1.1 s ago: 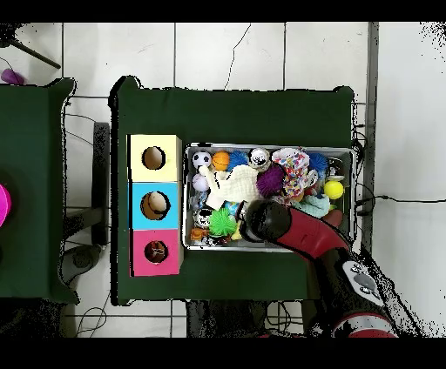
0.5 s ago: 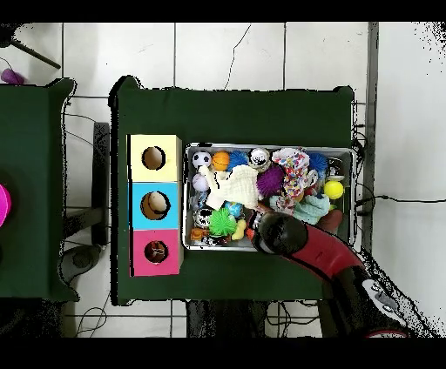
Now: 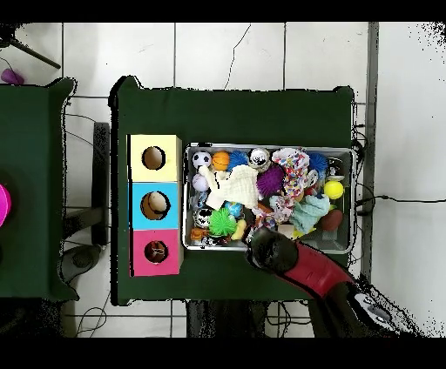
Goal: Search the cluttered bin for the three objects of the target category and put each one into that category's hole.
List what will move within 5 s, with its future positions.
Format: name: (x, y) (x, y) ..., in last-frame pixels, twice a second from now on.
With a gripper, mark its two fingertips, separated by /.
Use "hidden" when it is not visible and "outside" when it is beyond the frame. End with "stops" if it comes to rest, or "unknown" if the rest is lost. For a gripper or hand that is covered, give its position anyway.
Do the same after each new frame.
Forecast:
gripper: (252, 234)/(263, 240) (249, 237)/(261, 243) (247, 235)/(258, 241) (242, 233)/(253, 239) (242, 232)/(253, 238) (239, 231)/(250, 237) (232, 228)/(243, 235) (230, 230)/(240, 236) (230, 229)/(241, 235) (236, 229)/(237, 230) (237, 229)/(237, 230)

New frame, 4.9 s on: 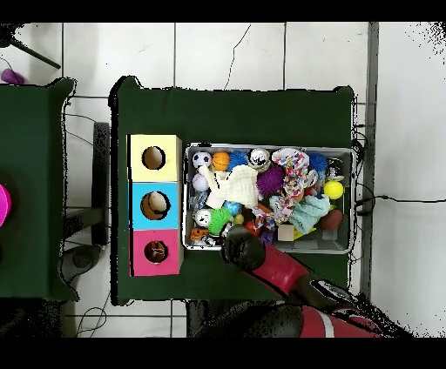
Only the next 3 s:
green spiky ball: (221, 221) (220, 222) (230, 228) (237, 225) (234, 237) (232, 242) (235, 242)
yellow rubber duck: (238, 226) (239, 229) (242, 235) (246, 232) (242, 244) (241, 251) (244, 252)
blue globe ball: (232, 206) (236, 210) (241, 217) stops
gripper: (236, 229)/(237, 230) (239, 236)/(240, 236) (244, 245)/(245, 245) (249, 243)/(249, 243) (242, 255)/(242, 255) (241, 262)/(241, 262) (245, 262)/(245, 262)

